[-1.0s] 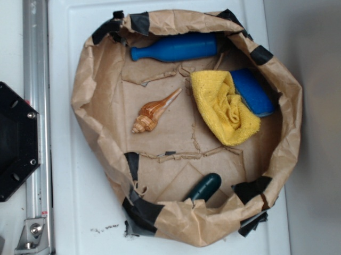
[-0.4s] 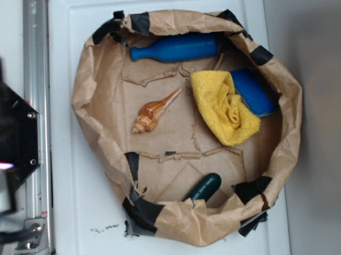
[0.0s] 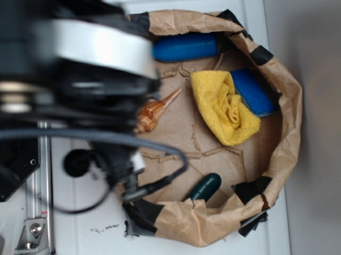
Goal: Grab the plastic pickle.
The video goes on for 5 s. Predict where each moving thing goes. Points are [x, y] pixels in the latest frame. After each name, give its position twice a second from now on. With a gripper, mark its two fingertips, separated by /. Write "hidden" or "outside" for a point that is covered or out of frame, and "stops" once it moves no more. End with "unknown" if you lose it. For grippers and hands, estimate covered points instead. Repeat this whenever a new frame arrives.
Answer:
dark green plastic pickle: [201, 191] [201, 191] hidden hidden [183, 188] [166, 190] [163, 192] [163, 192] [163, 192] hidden [180, 173]
black robot gripper: [109, 141]/[96, 82] [156, 141]/[133, 91] [194, 167]/[163, 125] [216, 190]/[184, 155] [202, 186]/[173, 157] [197, 179]/[180, 160] [205, 167]/[189, 143] [188, 171]/[167, 134] [181, 191]/[148, 167] [182, 190]/[159, 173] [192, 173]/[175, 158]

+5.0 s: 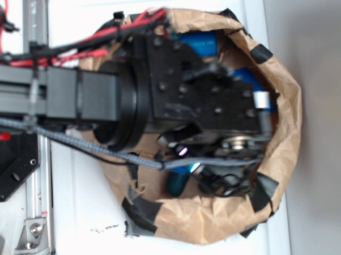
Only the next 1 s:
dark green plastic pickle: [180, 173] [215, 99] hidden
black robot gripper: [192, 173]/[175, 158] [221, 104]/[209, 85] [194, 101]/[192, 74]

